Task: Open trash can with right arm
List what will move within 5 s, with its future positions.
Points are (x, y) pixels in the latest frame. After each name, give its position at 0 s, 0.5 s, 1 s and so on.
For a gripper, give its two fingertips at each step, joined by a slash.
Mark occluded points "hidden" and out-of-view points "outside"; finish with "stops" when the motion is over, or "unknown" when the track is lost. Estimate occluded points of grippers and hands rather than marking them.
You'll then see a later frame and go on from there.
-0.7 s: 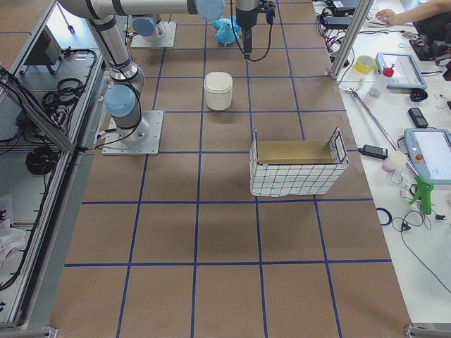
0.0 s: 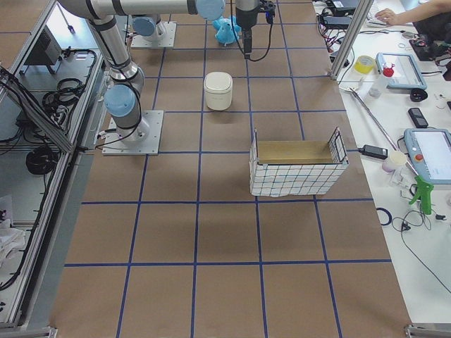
robot gripper: (247, 59)/(247, 58) (247, 59)/(247, 58) (246, 57)/(246, 55) (243, 53)/(243, 52) (241, 50)/(241, 48) (232, 59)/(232, 58) (222, 70)/(222, 68) (219, 76)/(219, 74) (216, 81)/(216, 80) (215, 82)/(215, 80) (218, 73)/(218, 72)

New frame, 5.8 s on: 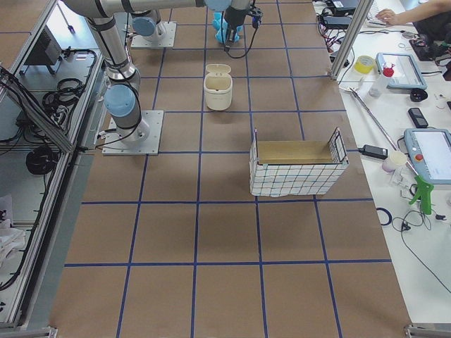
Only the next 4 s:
robot gripper: (226, 51)/(226, 50) (236, 52)/(236, 51) (242, 51)/(242, 50) (244, 52)/(244, 51) (243, 56)/(243, 54) (243, 59)/(243, 58) stops

